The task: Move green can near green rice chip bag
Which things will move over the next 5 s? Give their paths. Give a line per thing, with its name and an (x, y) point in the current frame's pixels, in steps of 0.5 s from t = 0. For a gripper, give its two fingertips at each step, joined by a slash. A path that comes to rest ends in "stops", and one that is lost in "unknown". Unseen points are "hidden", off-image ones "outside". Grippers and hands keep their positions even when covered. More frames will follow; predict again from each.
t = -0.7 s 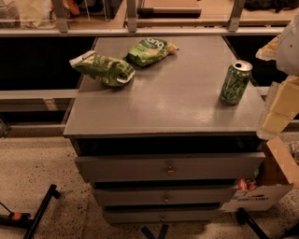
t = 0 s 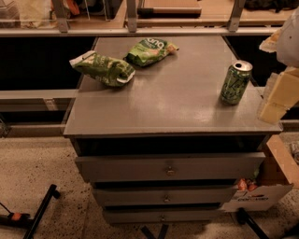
green can: (236, 83) (236, 83) (236, 83) (236, 83) (236, 83) (236, 83) (236, 83) (234, 82) (232, 82) (230, 82) (224, 74)
robot gripper with tan fingers: (265, 120)/(261, 47) (263, 109)/(267, 41) (262, 97)/(274, 35) (256, 90)/(273, 34) (245, 93)/(263, 43) (238, 95)/(256, 50) (234, 94)/(250, 56) (232, 90)/(244, 60) (229, 86)/(238, 63) (227, 83)/(234, 66) (221, 76)/(227, 58)

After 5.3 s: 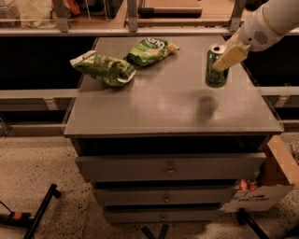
green can: (217, 66) (205, 55) (195, 51) (183, 55) (171, 61) (164, 60) (162, 56) (164, 52) (167, 53) (168, 55) (169, 55)
robot gripper with tan fingers: (215, 68)/(221, 49) (203, 57)/(209, 40) (193, 53)/(199, 36) (181, 57)/(187, 42) (169, 62)/(175, 47) (160, 61)/(166, 46) (158, 57)/(164, 42) (160, 54)/(165, 39) (163, 55)/(168, 40) (164, 56)/(170, 41) (165, 57)/(171, 42)

